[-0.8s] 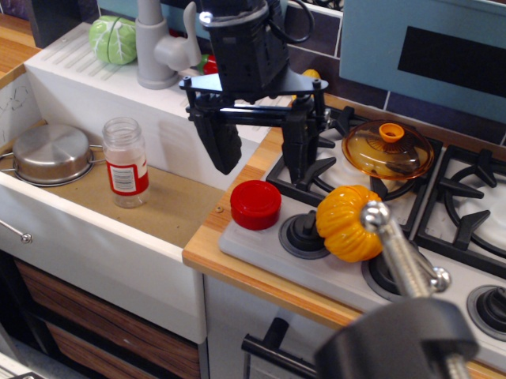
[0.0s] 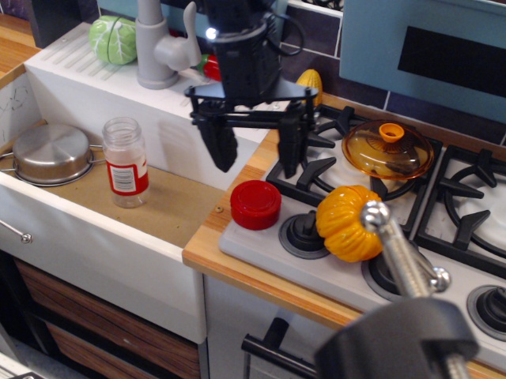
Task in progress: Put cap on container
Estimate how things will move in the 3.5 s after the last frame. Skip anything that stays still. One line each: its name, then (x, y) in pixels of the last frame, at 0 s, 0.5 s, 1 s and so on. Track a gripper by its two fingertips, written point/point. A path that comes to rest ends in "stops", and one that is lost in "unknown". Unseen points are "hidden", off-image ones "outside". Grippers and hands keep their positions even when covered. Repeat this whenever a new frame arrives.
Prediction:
red cap: (255, 205) (255, 205) (255, 205) (227, 184) (181, 149) (136, 115) (123, 101) (116, 109)
black robot gripper: (225, 171)/(289, 177) (224, 191)/(285, 201) (223, 211)/(281, 224) (196, 197)/(249, 210) (153, 159)/(198, 172) (111, 124)/(151, 134) (98, 110)/(138, 117) (91, 116)/(128, 126)

